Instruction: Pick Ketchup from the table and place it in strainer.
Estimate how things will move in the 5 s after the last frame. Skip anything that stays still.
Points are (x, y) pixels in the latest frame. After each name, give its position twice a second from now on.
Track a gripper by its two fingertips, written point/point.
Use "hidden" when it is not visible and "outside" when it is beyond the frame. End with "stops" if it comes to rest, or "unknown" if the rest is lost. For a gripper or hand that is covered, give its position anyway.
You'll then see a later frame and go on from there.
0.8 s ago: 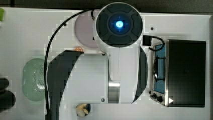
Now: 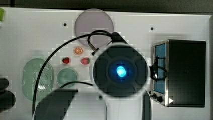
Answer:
red ketchup bottle: hidden hidden hidden hidden (102, 69) (102, 69) (103, 69) (103, 69) (95, 67) (71, 70) (50, 76)
gripper: (118, 76)/(101, 58) (116, 69)/(99, 62) (114, 66)/(97, 68) (113, 68)/(98, 70) (110, 70)/(96, 72) (109, 74)/(98, 75) (109, 71)/(99, 73) (112, 77)/(101, 79) (104, 68)/(91, 70) (75, 77)/(63, 78) (47, 82)/(35, 83)

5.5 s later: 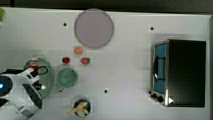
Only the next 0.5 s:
red ketchup bottle: (34, 79) (40, 80)
gripper: (37, 86)/(25, 86) (42, 88)/(26, 87)

